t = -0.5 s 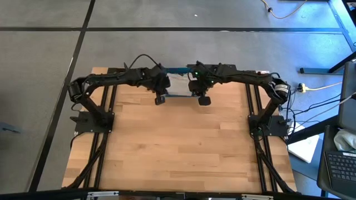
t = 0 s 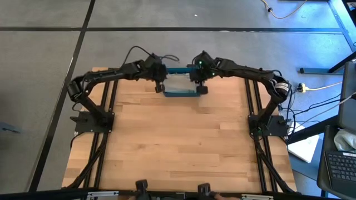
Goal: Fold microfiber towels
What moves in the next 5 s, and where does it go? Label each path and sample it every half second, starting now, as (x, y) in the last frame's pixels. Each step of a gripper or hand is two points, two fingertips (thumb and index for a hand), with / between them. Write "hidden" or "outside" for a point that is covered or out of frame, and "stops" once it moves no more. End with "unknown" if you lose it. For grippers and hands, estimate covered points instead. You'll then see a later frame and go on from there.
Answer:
hand on the right: (214, 199)/(215, 194) (216, 196)/(217, 189) (218, 193)/(219, 183) (218, 192)/(219, 181) (214, 193)/(214, 184) (212, 194)/(210, 185) (214, 196)/(212, 187) outside outside outside outside
robot's left gripper: (166, 79)/(166, 79) (167, 78)/(167, 78) (167, 74)/(167, 75) (165, 69)/(167, 74) (175, 74)/(175, 79) (171, 77)/(171, 81) (171, 77)/(171, 81) (167, 69)/(168, 73) (152, 83)/(153, 88) (140, 100)/(140, 105) (139, 106)/(138, 111)
robot's right gripper: (192, 83)/(192, 83) (192, 79)/(192, 79) (195, 78)/(195, 75) (197, 72)/(199, 65) (185, 80)/(186, 75) (188, 85)/(188, 81) (189, 85)/(189, 82) (191, 79)/(192, 75) (203, 87)/(205, 84) (216, 102)/(218, 98) (220, 109)/(221, 105)

